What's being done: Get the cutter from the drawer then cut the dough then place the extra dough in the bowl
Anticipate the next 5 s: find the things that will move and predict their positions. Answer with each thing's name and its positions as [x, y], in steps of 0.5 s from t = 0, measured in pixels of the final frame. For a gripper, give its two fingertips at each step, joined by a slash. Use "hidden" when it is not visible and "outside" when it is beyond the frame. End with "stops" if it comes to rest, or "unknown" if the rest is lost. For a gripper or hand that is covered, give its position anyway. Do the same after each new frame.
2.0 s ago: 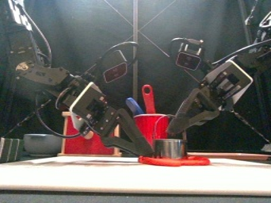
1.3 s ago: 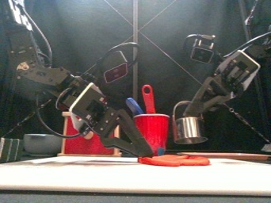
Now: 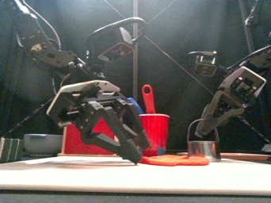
robot's left gripper: [152, 137]/[137, 151] [153, 137]/[129, 154] [138, 127]/[145, 109] [125, 152]/[148, 130] [131, 155]/[155, 132] [134, 161]/[153, 144] [134, 167]/[153, 151] [130, 147]/[140, 139] [123, 132]/[133, 120] [140, 140]/[148, 130] [154, 133]/[142, 141]
robot's right gripper: [201, 122]/[195, 129] [203, 124]/[197, 131] [203, 128]/[197, 134] [203, 129]/[196, 135] [203, 131]/[197, 137] [203, 133]/[197, 139] [202, 133]/[196, 139] [202, 133]/[196, 138] [202, 133]/[196, 139] [202, 135]/[196, 140] [202, 137]/[196, 142]

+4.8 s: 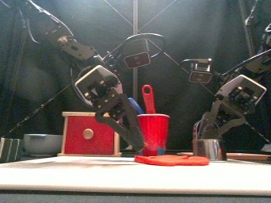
red dough sheet: [172, 160] [172, 160] [172, 160] [172, 160] [173, 160] [174, 160] [173, 158] [169, 153] [171, 132] [168, 98] [126, 76]
red dough disc: [170, 158] [170, 158] [170, 158] [170, 158] [170, 158] [170, 158] [170, 157] [170, 156] [170, 140] [170, 136] [170, 159]
robot's left gripper: [148, 137]/[142, 136] [149, 141]/[131, 152] [157, 135]/[136, 149] [157, 134]/[136, 146] [154, 140]/[134, 147] [156, 144]/[134, 150] [159, 147]/[135, 150] [156, 154]/[142, 156] [163, 104]/[155, 105] [167, 68]/[165, 69] [124, 48]/[123, 45]

